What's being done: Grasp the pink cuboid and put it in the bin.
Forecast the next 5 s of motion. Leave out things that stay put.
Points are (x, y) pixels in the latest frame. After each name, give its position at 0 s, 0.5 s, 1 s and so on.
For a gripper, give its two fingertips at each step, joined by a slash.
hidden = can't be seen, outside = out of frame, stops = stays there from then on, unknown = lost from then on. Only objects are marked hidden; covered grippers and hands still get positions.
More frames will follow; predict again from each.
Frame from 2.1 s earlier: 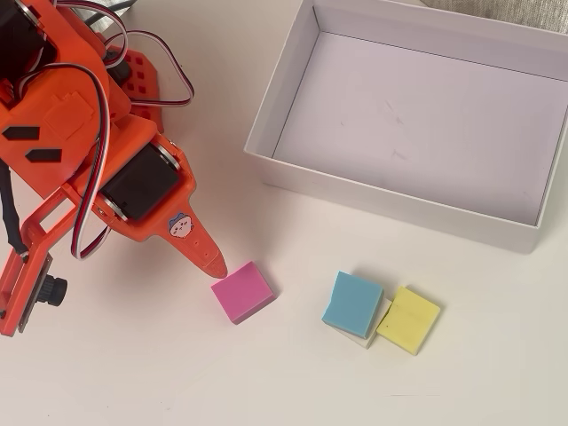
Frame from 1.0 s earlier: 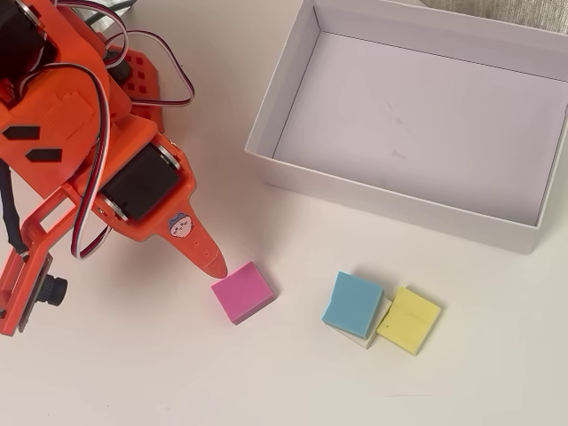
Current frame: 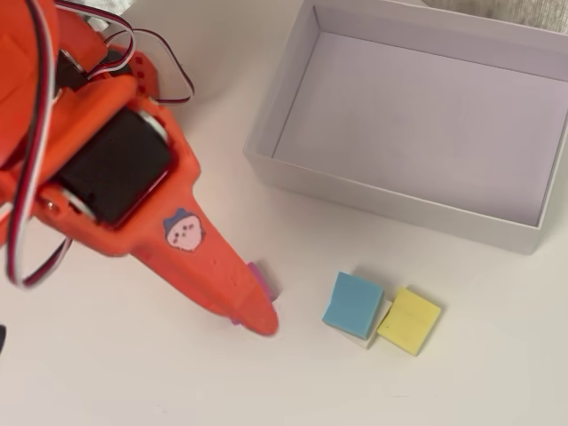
pink cuboid: (242, 292) (242, 292) hidden hidden hidden hidden hidden (304, 213) hidden (383, 125) (383, 125)
orange gripper: (272, 333)/(257, 327) (284, 345)/(229, 318) (283, 331)/(220, 309) (280, 311)/(216, 299) (277, 290)/(212, 290) (252, 285)/(202, 282) (274, 258)/(230, 255) (351, 174)/(305, 183) (409, 100)/(365, 156) (493, 83)/(428, 227) (284, 309)/(237, 299)

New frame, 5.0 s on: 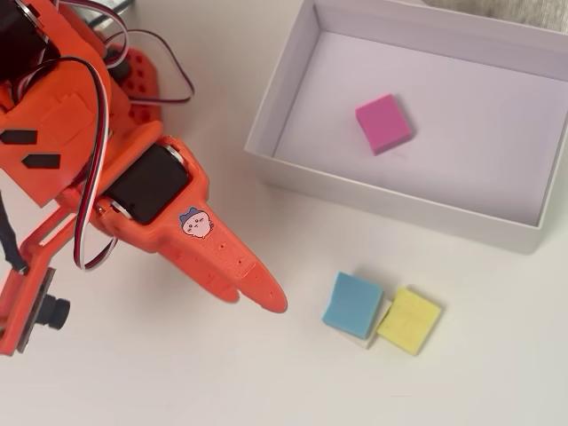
orange gripper: (284, 309)/(237, 299) (254, 290)/(225, 284) (224, 272)/(213, 269) (212, 264)/(209, 263) stops

